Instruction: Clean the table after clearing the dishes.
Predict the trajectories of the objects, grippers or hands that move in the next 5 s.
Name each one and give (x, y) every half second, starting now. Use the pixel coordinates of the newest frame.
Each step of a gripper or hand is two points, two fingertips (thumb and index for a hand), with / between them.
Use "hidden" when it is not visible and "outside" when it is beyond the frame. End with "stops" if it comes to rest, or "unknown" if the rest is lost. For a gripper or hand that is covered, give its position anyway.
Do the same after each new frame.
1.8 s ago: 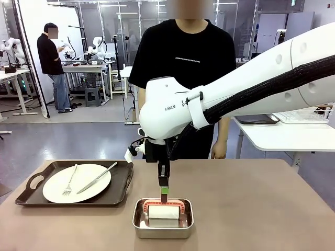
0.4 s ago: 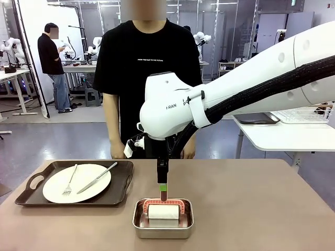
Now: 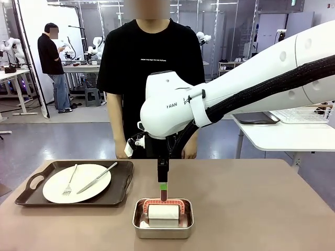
dark brown tray: (75, 183) (75, 183) (75, 183) (75, 183) (75, 183) (75, 183) (78, 182) (87, 177) (97, 169) (126, 161) (169, 147)
white plate: (77, 183) (77, 183) (77, 183) (77, 183) (77, 183) (77, 183) (79, 182) (88, 175) (97, 168) (125, 159) (165, 146)
silver fork: (70, 180) (70, 180) (70, 180) (70, 180) (70, 180) (70, 180) (73, 179) (82, 171) (91, 163) (118, 157) (158, 145)
silver knife: (97, 178) (97, 178) (97, 178) (97, 178) (97, 178) (97, 178) (99, 177) (106, 173) (113, 168) (139, 158) (176, 144)
hand on the left: (127, 158)/(125, 165) (128, 158)/(125, 165) (128, 158)/(125, 165) (111, 160)/(110, 164) (94, 163)/(95, 163) (77, 165)/(81, 163) (70, 164)/(75, 160) (83, 156)/(88, 153) (92, 147)/(97, 145) (108, 144)/(112, 140) (140, 137)/(144, 133)
hand on the right: (183, 157)/(186, 163) (186, 157)/(189, 163) (186, 157)/(189, 163) (184, 157)/(187, 162) (182, 157)/(185, 161) (180, 157)/(183, 160) (172, 156)/(175, 160) (157, 156)/(159, 162) (147, 158)/(152, 164) (161, 149)/(167, 151) (185, 133)/(189, 133)
robot's right gripper: (165, 172)/(163, 189) (165, 172)/(163, 189) (165, 172)/(163, 189) (166, 150)/(160, 164) (190, 140)/(179, 145) (191, 140)/(180, 145) (192, 140)/(182, 143) (201, 133)/(192, 130) (247, 122)/(244, 104) (317, 138)/(322, 115) outside

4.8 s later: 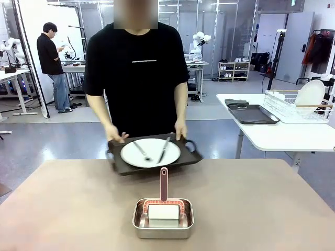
dark brown tray: (154, 154) (191, 137) (227, 121) (250, 111) (252, 112) stops
white plate: (150, 153) (187, 136) (224, 119) (247, 110) (250, 111) stops
silver fork: (142, 151) (181, 135) (220, 118) (245, 109) (249, 110) stops
silver knife: (164, 150) (195, 134) (227, 118) (248, 108) (252, 110) (255, 111) stops
dark gray cloth: (237, 103) (237, 103) (237, 103) (237, 103) (237, 103) (237, 103) (237, 103) (236, 103) (237, 95) (240, 84) (241, 88)
hand on the left: (123, 142)/(128, 135) (165, 131)/(169, 129) (208, 120)/(209, 123) (234, 114)/(234, 121) (236, 117)/(234, 123) (226, 125)/(223, 131) (214, 133)/(209, 137) (216, 131)/(212, 135) (221, 124)/(217, 129) (237, 103)/(235, 108) (243, 90)/(244, 95)
hand on the right: (178, 139)/(184, 139) (195, 124)/(198, 125) (211, 109)/(212, 112) (221, 100)/(220, 104) outside outside (219, 104)/(220, 105) (224, 98)/(229, 97) (229, 91)/(234, 91) (235, 76)/(239, 77) (234, 84)/(240, 85)
robot's left gripper: outside outside outside outside (14, 124)/(15, 138) (74, 131)/(74, 130) (99, 151)/(99, 144) (96, 146)/(96, 140) (133, 146)/(135, 136) (163, 154)/(164, 142) (165, 166)/(169, 154)
robot's right gripper: (334, 149)/outside outside stops

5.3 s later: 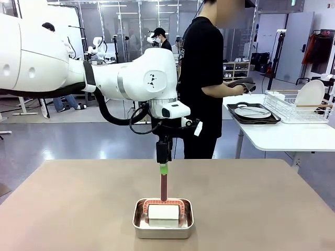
pink lint roller: (164, 198) (164, 198) (164, 198) (164, 198) (164, 198) (164, 198) (164, 198) (164, 198) (164, 198) (164, 196) (163, 185)
silver knife: (255, 111) (255, 111) (255, 99) (256, 88) (255, 78) (246, 78) (238, 78) (239, 78) (242, 76) (261, 76) (271, 86)
dark gray cloth: (242, 85) (244, 85) (250, 84) (256, 82) (258, 80) (249, 80) (240, 79) (238, 84) (237, 86) (242, 92) (241, 94)
hand on the left: (244, 87)/(246, 92) (244, 87)/(247, 91) (250, 85)/(252, 89) (255, 84)/(257, 88) (258, 82)/(260, 86) (250, 80)/(252, 85) (241, 78)/(245, 84) (240, 81)/(243, 85) (240, 82)/(243, 86) (245, 90)/(245, 96) (246, 92)/(244, 99)
hand on the right: (233, 84)/(240, 85) (244, 109)/(249, 107) (246, 100)/(250, 98) (247, 90)/(252, 89) (246, 82)/(251, 81) (238, 80)/(243, 80) (230, 78)/(235, 78) (237, 76)/(241, 75) (242, 74)/(248, 71) (259, 73)/(263, 70) (265, 78)/(268, 75)
robot's left gripper: (165, 172)/(170, 160) (164, 179)/(167, 167) (164, 184)/(166, 173) (162, 189)/(164, 179) (163, 191)/(164, 182) (164, 190)/(164, 186) (165, 188)/(166, 188) (165, 189)/(165, 187) (165, 189)/(165, 187) (165, 189)/(165, 187) (164, 178)/(164, 176)

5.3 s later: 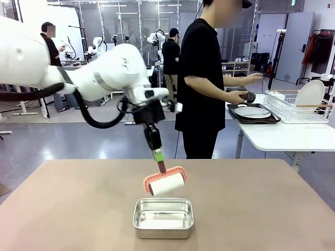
pink lint roller: (163, 172) (142, 176) (121, 179) (111, 181) (110, 182) (114, 180) (112, 184) (105, 185) (98, 187) (95, 187) (93, 187)
silver fork: (255, 113) (255, 113) (255, 113) (254, 103) (251, 86) (243, 80) (240, 79) (249, 82) (258, 85) (251, 83) (239, 79)
dark gray cloth: (241, 95) (242, 96) (243, 98) (246, 96) (249, 93) (245, 81) (243, 79) (254, 83) (265, 87) (257, 84) (243, 81)
hand on the left: (247, 93)/(244, 100) (249, 94)/(246, 102) (250, 95)/(247, 104) (253, 95)/(249, 103) (258, 95)/(252, 99) (250, 79)/(246, 84) (240, 76)/(245, 83) (251, 79)/(254, 87) (262, 83)/(263, 91) (255, 82)/(256, 89) (242, 80)/(247, 84)
hand on the right: (259, 79)/(263, 75) (254, 93)/(258, 90) (250, 108)/(254, 105) (245, 104)/(249, 102) (240, 89)/(244, 87) (232, 81)/(236, 80) (230, 81)/(233, 79) (238, 83)/(242, 82) (246, 85)/(251, 84) (239, 83)/(243, 83) (229, 81)/(232, 80)
robot's left gripper: (161, 161)/(160, 160) (117, 153)/(113, 153) (108, 166)/(104, 168) (108, 170)/(104, 171) (106, 171)/(101, 173) (109, 170)/(105, 173) (107, 174)/(103, 177) (102, 178)/(99, 181) (93, 178)/(90, 181) (85, 178)/(82, 181) (87, 178)/(83, 181)

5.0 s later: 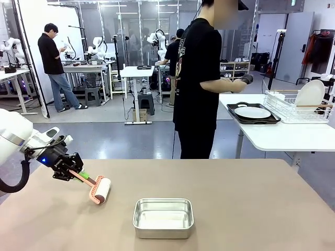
pink lint roller: (93, 187) (91, 187) (82, 186) (71, 185) (58, 181) (45, 178) (34, 172) (28, 156) (23, 146) (25, 145) (26, 144)
white plate: (252, 112) (252, 112) (252, 112) (252, 112) (252, 112) (252, 112) (252, 111) (253, 108) (253, 98) (252, 95) (251, 93)
silver fork: (239, 79) (237, 81) (249, 78) (264, 75) (270, 81) (277, 86) (282, 91) stops
dark gray cloth: (243, 81) (237, 85) (238, 89) (241, 93) (242, 94) (243, 96) (245, 97) (248, 97) (246, 98) (249, 94) (251, 90)
hand on the left: (242, 80)/(247, 84) (238, 82)/(242, 86) (238, 87)/(242, 91) (241, 91)/(243, 96) (244, 91)/(244, 97) (247, 91)/(246, 99) (249, 90)/(247, 100) (249, 90)/(251, 102) (249, 96)/(250, 101) (252, 92)/(254, 96) (255, 87)/(258, 90)
hand on the right: (229, 81)/(232, 80) (230, 81)/(234, 80) (245, 73)/(248, 70) (257, 69)/(261, 64) (249, 83)/(252, 79) (240, 97)/(243, 95) (234, 107)/(237, 107) (236, 101)/(238, 104) (236, 91)/(240, 91) (237, 87)/(241, 86) (239, 83)/(243, 80)
robot's left gripper: (87, 178)/(83, 181) (86, 178)/(83, 181) (75, 178)/(72, 180) (64, 176)/(61, 178) (50, 174)/(47, 177) (35, 171)/(32, 174) (28, 164)/(25, 166) (21, 145)/(17, 147) (19, 134)/(15, 135) (21, 134)/(17, 135) (22, 134)/(18, 135)

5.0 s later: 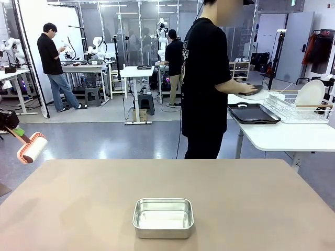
pink lint roller: (26, 144) (45, 132) (63, 120) (86, 116) (120, 142) (130, 154) (135, 161) (147, 177) (159, 193) (166, 202) (165, 200)
white plate: (251, 93) (250, 93) (249, 92) (248, 91) (251, 86) (270, 78) (289, 76) (295, 84) (300, 92) (304, 97) (304, 97)
dark gray cloth: (251, 90) (253, 93) (255, 96) (255, 98) (250, 93) (246, 97) (240, 101) (242, 96) (244, 91) (242, 89) (237, 95)
hand on the left: (255, 87)/(258, 90) (258, 90)/(258, 96) (261, 94)/(259, 101) (261, 95)/(259, 103) (253, 91)/(252, 97) (248, 94)/(247, 100) (246, 97)/(244, 102) (248, 93)/(246, 99) (251, 90)/(247, 96) (249, 89)/(245, 95) (238, 100)/(235, 107)
hand on the right: (239, 83)/(243, 80) (236, 83)/(240, 82) (233, 83)/(236, 83) (231, 82)/(234, 84) (233, 82)/(237, 82) (255, 75)/(258, 71) (270, 69)/(272, 65) (256, 76)/(258, 73) (241, 82)/(245, 81) (232, 86)/(237, 86) (231, 92)/(236, 92)
robot's left gripper: (22, 134)/(18, 135) (22, 134)/(18, 135) (31, 116)/(28, 115) (84, 105)/(85, 103) (118, 137)/(121, 134) (127, 143)/(130, 139) (133, 154)/(136, 151) (155, 179)/(157, 176) (166, 194)/(168, 190) stops

